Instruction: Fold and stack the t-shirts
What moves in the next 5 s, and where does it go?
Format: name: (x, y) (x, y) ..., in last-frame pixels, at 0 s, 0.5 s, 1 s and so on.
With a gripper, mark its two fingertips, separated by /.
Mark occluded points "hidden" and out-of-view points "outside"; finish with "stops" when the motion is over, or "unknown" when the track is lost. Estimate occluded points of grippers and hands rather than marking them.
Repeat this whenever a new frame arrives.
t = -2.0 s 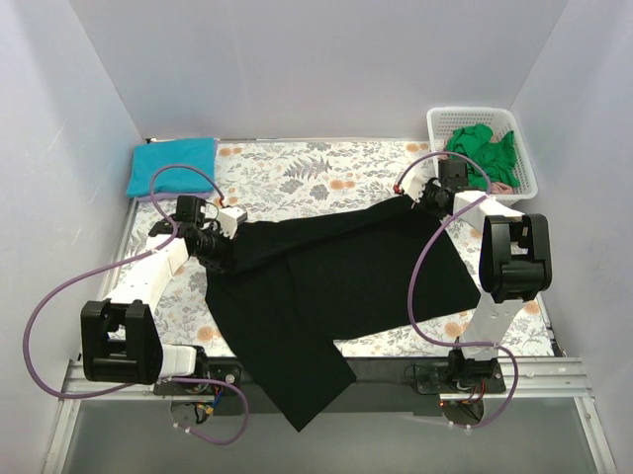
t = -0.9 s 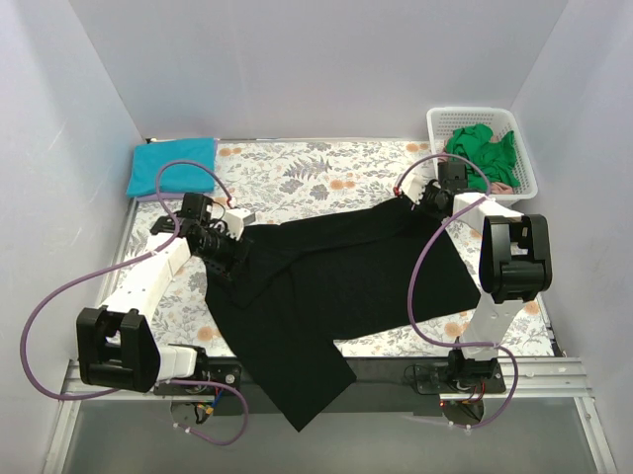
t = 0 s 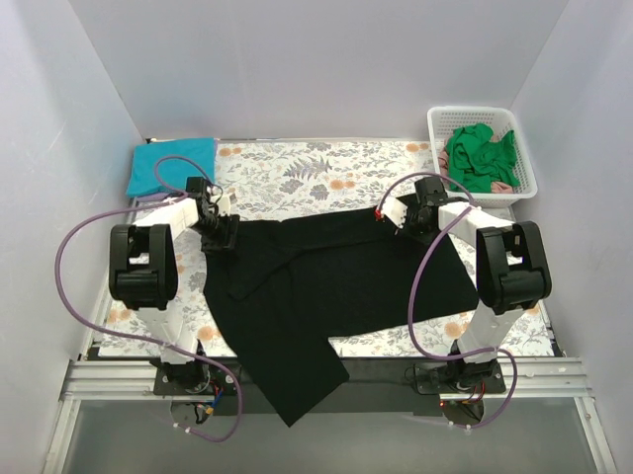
black t-shirt: (323, 285) (310, 270) stops
robot's left gripper: (225, 256)/(239, 256) (222, 217)/(236, 218) (219, 209)/(237, 211) (220, 237)/(232, 236) (222, 235)/(234, 233) (221, 236)/(233, 235) (221, 236)/(233, 235) (222, 238)/(233, 236) (220, 242)/(232, 239) (217, 243)/(229, 241) (215, 244)/(226, 241)
robot's right gripper: (413, 241)/(414, 238) (399, 250)/(400, 247) (359, 217)/(363, 207) (283, 213)/(286, 208) (264, 221)/(273, 211) (260, 221)/(267, 214) (262, 226)/(272, 217) (262, 229)/(266, 225) (263, 227)/(263, 227) (257, 215)/(257, 215) (257, 218)/(257, 218)

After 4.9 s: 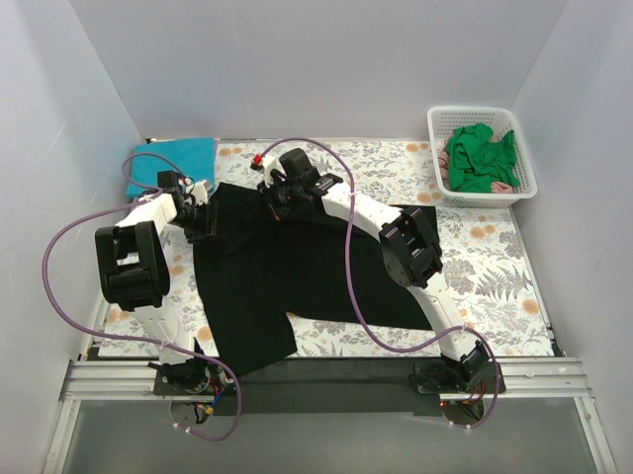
robot's left gripper: (214, 243)/(226, 241) (214, 246)/(223, 244) (217, 246)/(222, 245) (215, 236)/(216, 236) (213, 240)/(214, 239) (212, 243)/(213, 243) (213, 250)/(214, 250) (210, 205)/(224, 205) (230, 217)/(243, 215) (226, 213)/(238, 211) (237, 198)/(250, 197)
robot's right gripper: (257, 218)/(257, 218) (258, 220)/(258, 220) (257, 220)/(257, 220) (257, 221)/(257, 221) (260, 223)/(260, 223) (263, 231)/(263, 231) (265, 236)/(265, 236) (314, 195)/(322, 188) (383, 220)/(386, 218) (397, 224)/(399, 223) (372, 213)/(381, 205)

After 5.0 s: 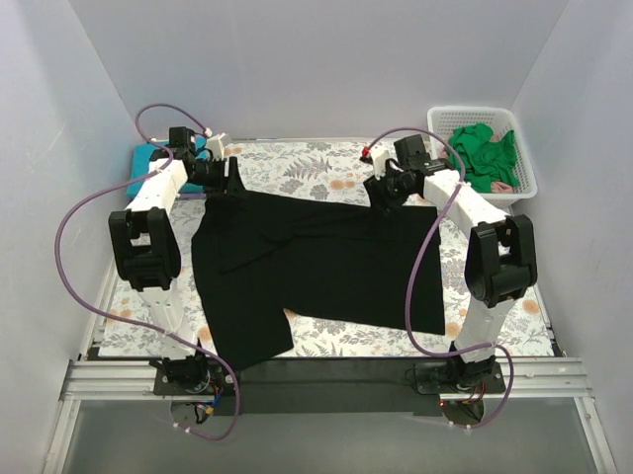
black t-shirt: (307, 271) (307, 271) (307, 271) (307, 271) (307, 271) (307, 271) (307, 272) (307, 269) (310, 258) (312, 252) (312, 252)
robot's left gripper: (237, 198)/(250, 197) (261, 218)/(272, 221) (260, 230)/(271, 234) (265, 232)/(271, 235) (268, 237)/(269, 237) (280, 262)/(281, 263) (268, 244)/(278, 250) (245, 235)/(255, 236) (248, 237)/(259, 236) (239, 216)/(256, 225) (238, 316)/(243, 335)
robot's right gripper: (372, 213)/(381, 205) (370, 218)/(380, 211) (377, 224)/(386, 217) (377, 227)/(387, 221) (379, 227)/(388, 221) (377, 228)/(385, 223) (378, 237)/(385, 231) (400, 260)/(407, 255) (404, 239)/(412, 233) (398, 229)/(416, 210) (436, 306)/(446, 289)

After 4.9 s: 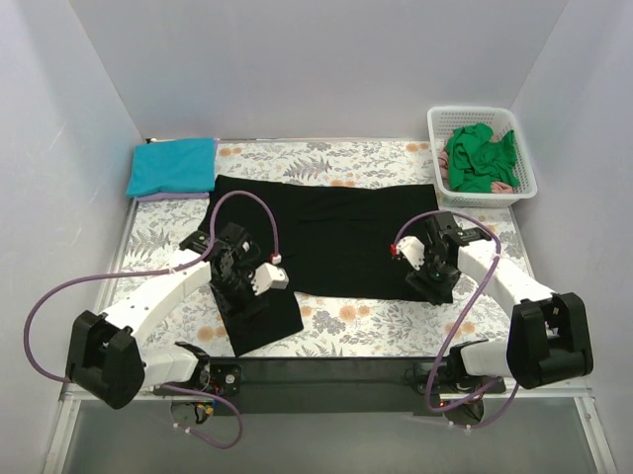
black t-shirt: (312, 252) (312, 252) (312, 252) (312, 252) (312, 252) (312, 252) (312, 252) (312, 253) (314, 245) (316, 234) (318, 230)
robot's left gripper: (239, 314)/(245, 332) (239, 334)/(241, 355) (230, 324)/(237, 345) (218, 303)/(230, 319) (221, 303)/(231, 315) (221, 293)/(231, 306) (225, 299)/(227, 303) (223, 302)/(224, 304) (219, 282)/(220, 283) (221, 248)/(222, 249) (222, 235)/(223, 235)
robot's right gripper: (433, 303)/(443, 286) (444, 311)/(452, 295) (445, 301)/(452, 289) (446, 299)/(446, 297) (446, 297)/(446, 297) (446, 297)/(446, 297) (446, 297)/(446, 297) (446, 296)/(446, 296) (453, 276)/(453, 276) (447, 245)/(447, 245) (442, 227)/(442, 227)

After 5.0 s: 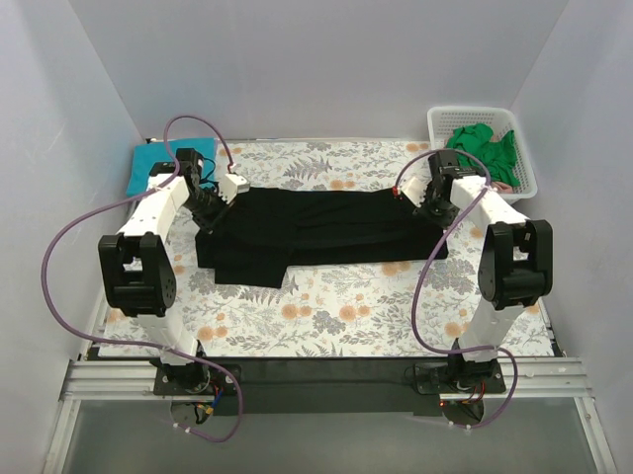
robot's left gripper: (222, 235)/(223, 236) (224, 232)/(225, 233) (226, 229)/(226, 230) (225, 219)/(226, 220) (226, 220)/(227, 220) (228, 221)/(229, 222) (216, 215)/(228, 220) (218, 240)/(227, 243) (216, 271)/(222, 273) (214, 273)/(224, 278) (221, 285)/(233, 289)
robot's right gripper: (442, 227)/(442, 227) (442, 227)/(442, 227) (440, 223)/(440, 223) (441, 220)/(441, 220) (440, 218)/(440, 218) (441, 216)/(441, 216) (425, 213)/(431, 200) (425, 234)/(425, 234) (428, 249)/(428, 249) (422, 239)/(425, 234) (324, 272)/(331, 262)

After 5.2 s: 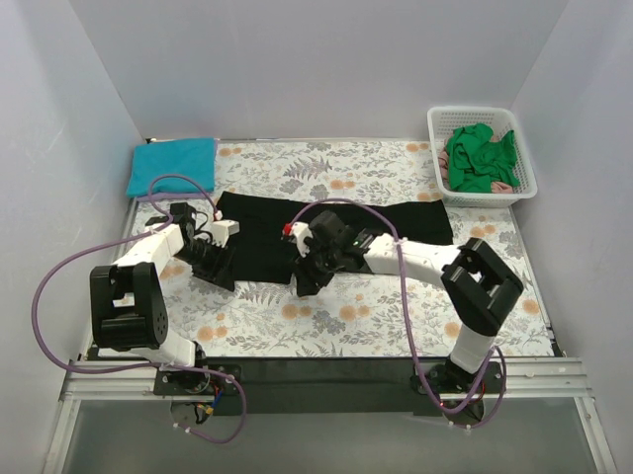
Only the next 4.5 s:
robot's left gripper: (222, 284)/(234, 289) (224, 290)/(236, 293) (225, 288)/(236, 290) (225, 283)/(235, 284) (222, 280)/(232, 281) (222, 277)/(231, 278) (224, 275)/(229, 276) (229, 277)/(230, 277) (232, 239)/(233, 239) (239, 221)/(240, 221)
robot's right gripper: (298, 293)/(306, 283) (282, 291)/(291, 283) (282, 285)/(282, 285) (280, 285)/(280, 285) (281, 282)/(284, 280) (288, 284)/(297, 279) (281, 282)/(291, 277) (284, 282)/(284, 282) (288, 251)/(288, 251) (286, 242)/(286, 242)

